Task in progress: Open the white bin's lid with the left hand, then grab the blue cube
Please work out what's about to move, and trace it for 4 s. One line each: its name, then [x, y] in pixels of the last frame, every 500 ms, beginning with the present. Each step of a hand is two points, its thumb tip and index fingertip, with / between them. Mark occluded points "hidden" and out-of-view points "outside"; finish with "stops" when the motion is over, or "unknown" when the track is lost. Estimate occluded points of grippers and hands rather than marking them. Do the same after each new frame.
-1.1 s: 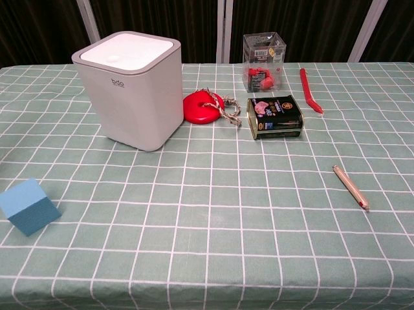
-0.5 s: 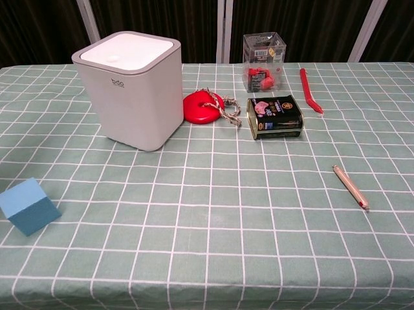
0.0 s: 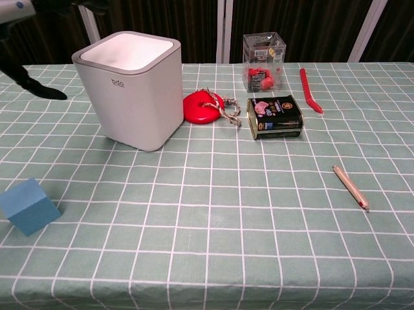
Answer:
white bin lid: [127, 52] [127, 53] [145, 21] stops
blue cube: [28, 207] [28, 207] [28, 207] [28, 207] [28, 207] [27, 208] [21, 206] [23, 100] [93, 48]
left robot hand: [66, 98]/[103, 13] [88, 118]/[120, 59] [36, 79]/[70, 0] outside [4, 226]/[50, 160] [22, 237]/[54, 179] [33, 223]/[48, 184] [38, 115]/[43, 76] [96, 36]/[105, 4]

